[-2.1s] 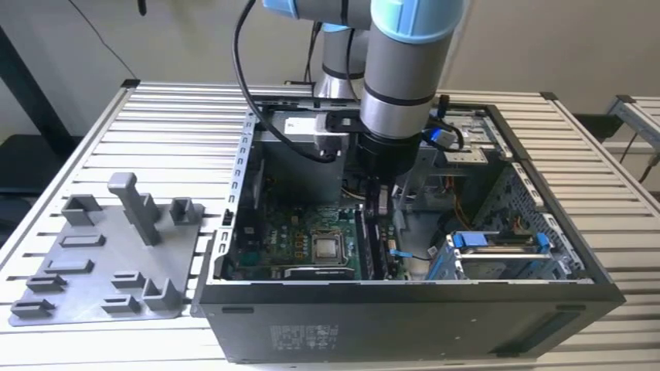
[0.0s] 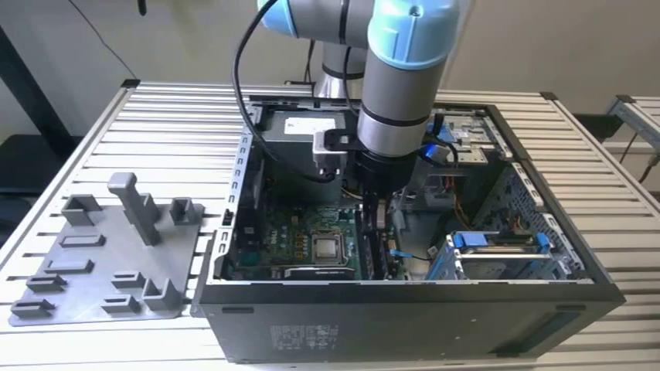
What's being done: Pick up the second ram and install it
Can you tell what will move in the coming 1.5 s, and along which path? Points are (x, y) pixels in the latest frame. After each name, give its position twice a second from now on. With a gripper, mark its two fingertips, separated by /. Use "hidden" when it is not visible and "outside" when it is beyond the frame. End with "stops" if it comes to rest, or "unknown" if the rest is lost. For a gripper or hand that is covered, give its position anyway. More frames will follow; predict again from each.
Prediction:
gripper: (369, 232)/(369, 232) (369, 234)/(369, 234) (371, 226)/(371, 226) (373, 217)/(373, 217)

